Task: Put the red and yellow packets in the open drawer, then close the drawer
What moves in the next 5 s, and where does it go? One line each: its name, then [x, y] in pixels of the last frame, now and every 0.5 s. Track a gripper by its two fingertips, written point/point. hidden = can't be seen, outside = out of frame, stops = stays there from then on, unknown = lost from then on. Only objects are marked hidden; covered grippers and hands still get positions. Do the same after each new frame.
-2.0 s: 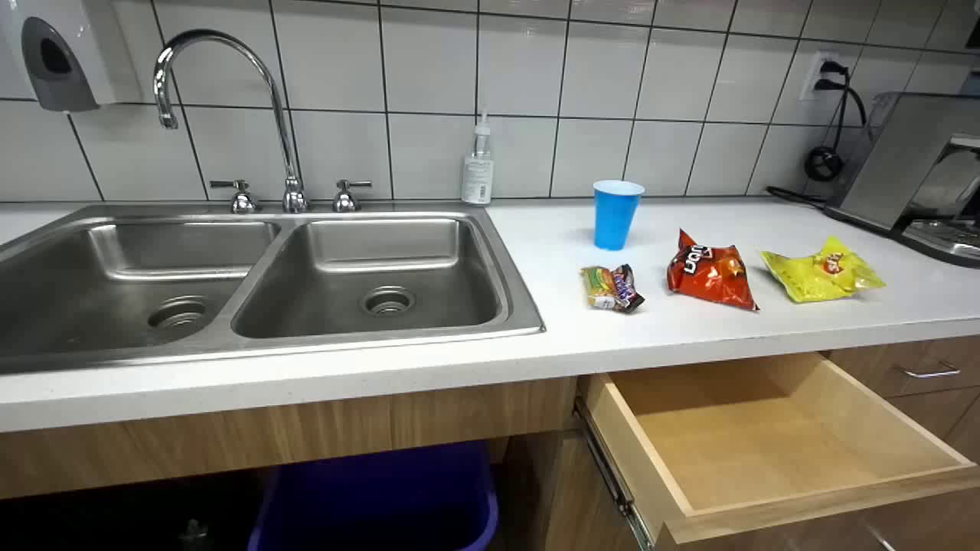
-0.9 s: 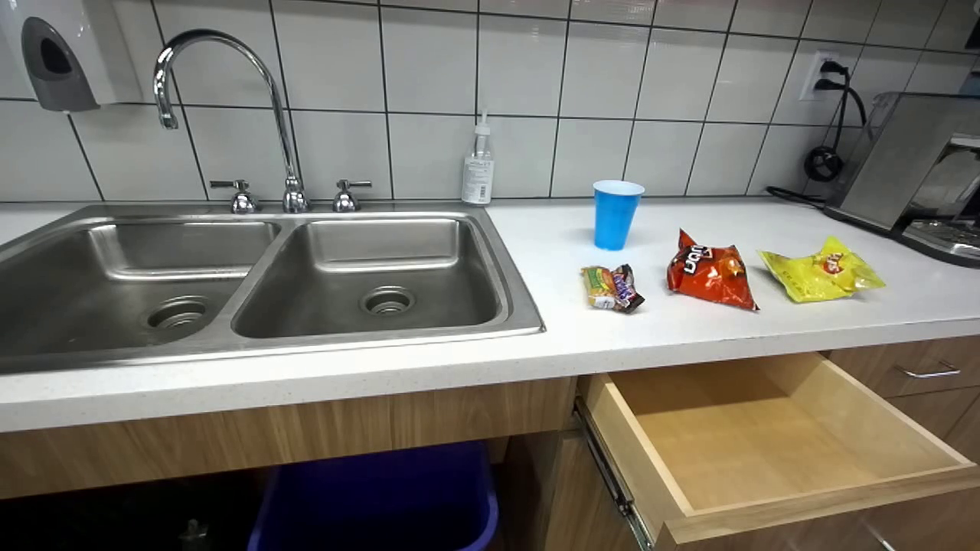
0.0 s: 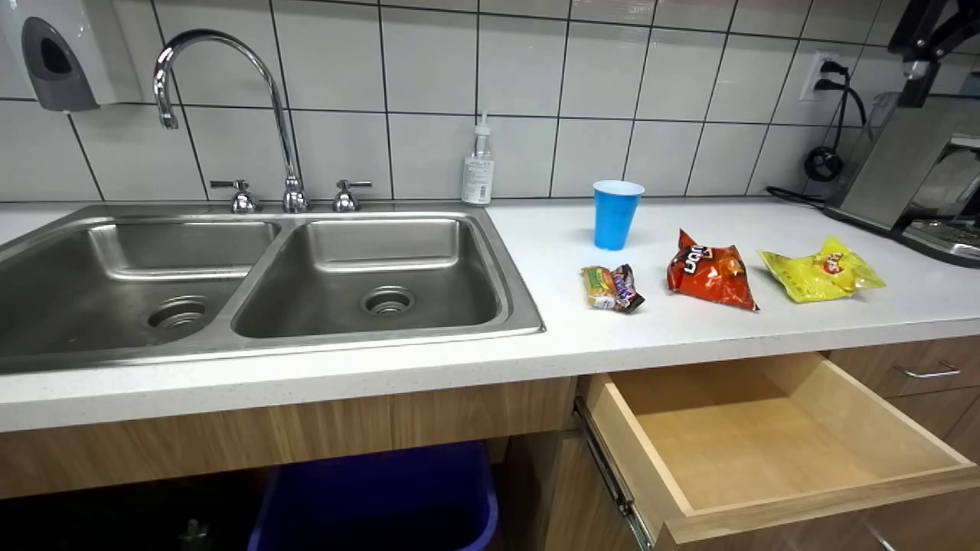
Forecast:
gripper: outside/[911, 107] [943, 148]/[848, 140] [888, 175]/[800, 161] [849, 196]/[768, 176] [822, 218]/[750, 193] [804, 246]/[736, 220] [786, 257]/[724, 232] [770, 264]/[713, 239] [759, 266]/[706, 241] [748, 266]/[706, 246] [733, 264]/[720, 258]

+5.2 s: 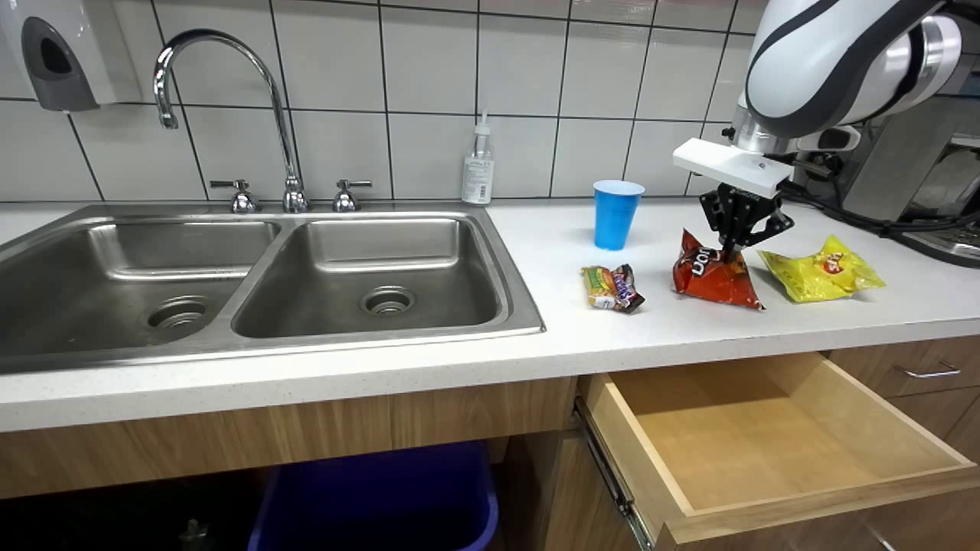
red Doritos packet: [717, 272] [718, 271] [743, 267] [770, 263] [816, 279] [868, 318] [902, 355] [902, 378] [895, 394] [887, 405] [881, 408]
gripper: [727, 261]/[726, 260] [728, 259]/[728, 259] [736, 247]/[735, 247] [774, 244]/[774, 244] [827, 260]/[827, 260] [880, 294]/[879, 294] [917, 333]/[916, 332] [918, 354]/[917, 354] [905, 368]/[904, 368] [901, 383]/[900, 383] [892, 387]/[891, 387]

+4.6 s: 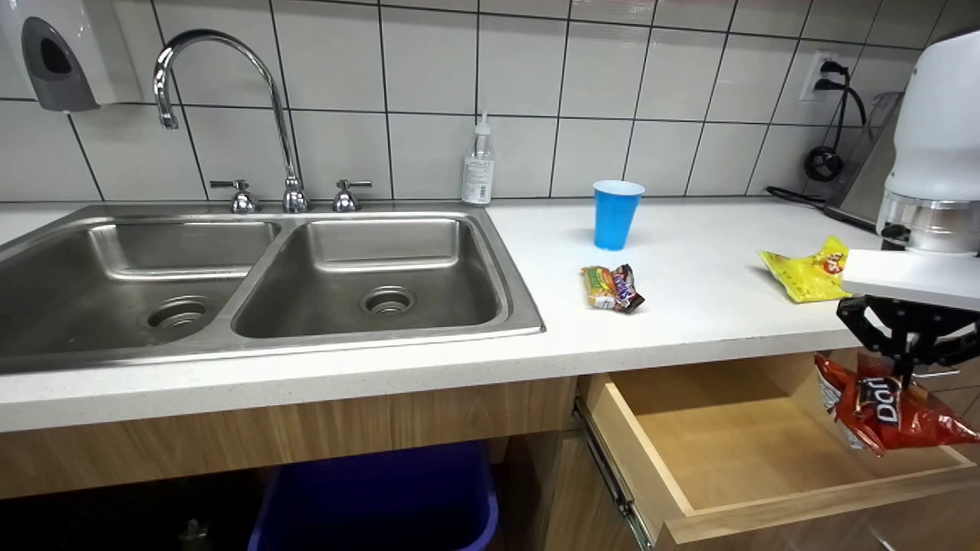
red Doritos packet: [885, 407] [880, 408] [824, 435] [815, 439] stops
gripper: [899, 384]/[898, 384] [889, 388]/[889, 387] [894, 389]/[865, 381] [921, 370]/[836, 351] [934, 330]/[839, 314] [917, 295]/[829, 279] [884, 279]/[806, 263] [857, 271]/[788, 253] [852, 270]/[787, 252] stops

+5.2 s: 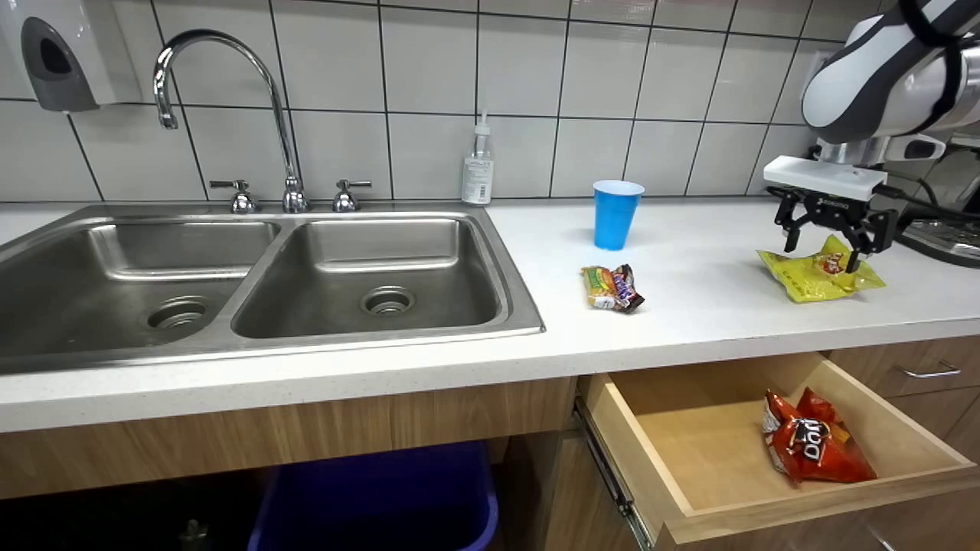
yellow chips packet: [821, 272] [821, 272] [820, 272] [818, 271] [822, 257] [837, 251] [855, 259] [867, 279] [869, 313] [865, 351] [853, 382]
gripper: [850, 271]/[792, 252] [841, 270]/[800, 255] [823, 268]/[815, 265] [820, 265]/[820, 265] [824, 249]/[824, 249] [839, 243]/[838, 243] [861, 250]/[860, 250] [875, 268]/[874, 268] [875, 298]/[874, 298] [868, 339]/[867, 339] [848, 363]/[847, 362]

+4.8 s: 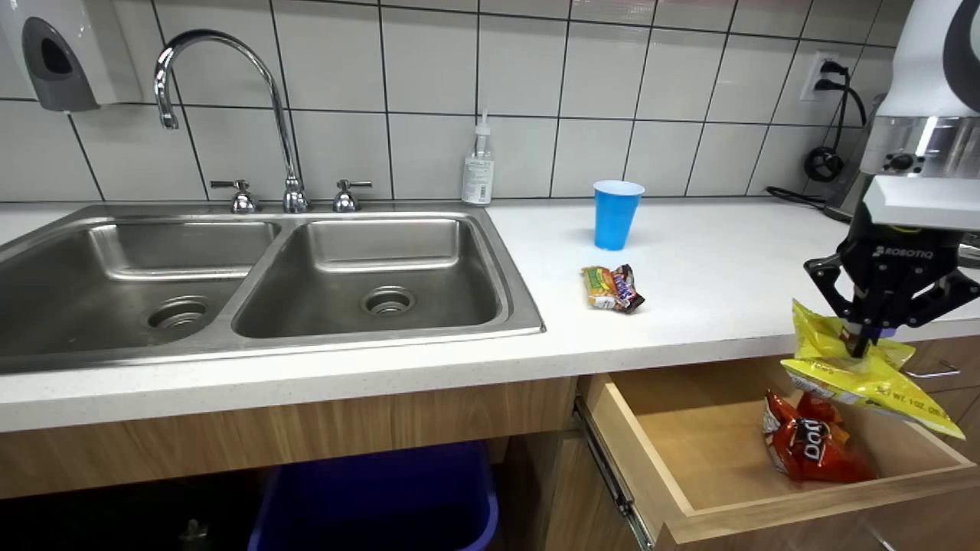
yellow chips packet: [861, 372] [842, 397] [825, 414] [808, 422] [773, 441] [747, 455] stops
gripper: [857, 354]/[856, 354] [837, 378]/[836, 378] [821, 399]/[820, 399] [805, 402]/[804, 402] [793, 398]/[790, 398] [820, 396]/[765, 391] [851, 391]/[757, 382] [891, 406]/[792, 401] [944, 426]/[840, 428] [977, 449]/[869, 453] outside/[910, 486]

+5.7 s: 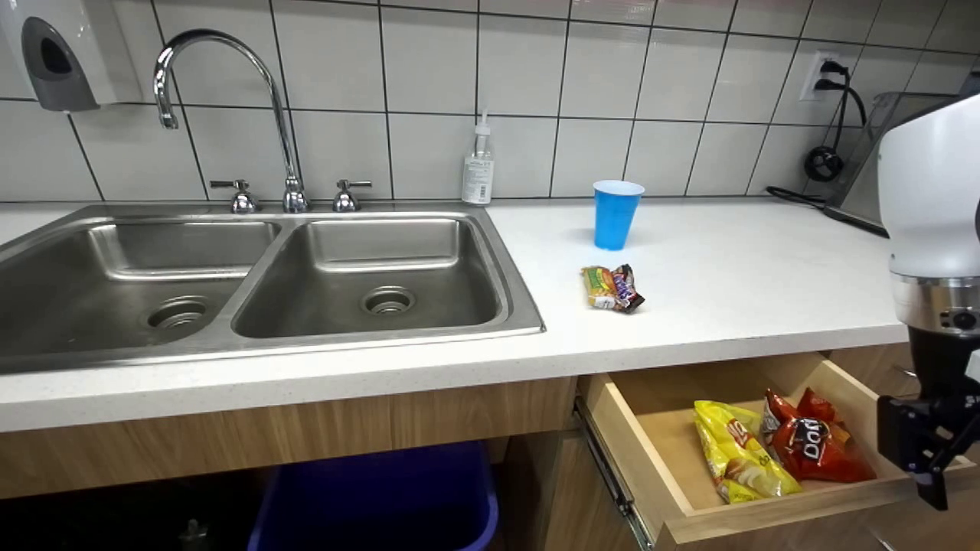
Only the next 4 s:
red Doritos packet: [815, 439] [815, 439] [810, 436] [806, 433] [800, 428] [789, 419] [778, 409] [767, 399] [761, 393]
yellow chips packet: [743, 455] [743, 455] [739, 451] [735, 447] [729, 441] [719, 429] [709, 418] [700, 408] [695, 403]
wooden drawer: [773, 451] [773, 451] [770, 448] [765, 444] [760, 438] [750, 428] [738, 416] [729, 405] [723, 399]
gripper: outside/[938, 504] outside/[965, 532] outside/[967, 543] outside/[920, 518] outside/[899, 500] outside/[881, 483] [962, 460]/[862, 465] [952, 447]/[854, 451] [949, 439]/[852, 442]

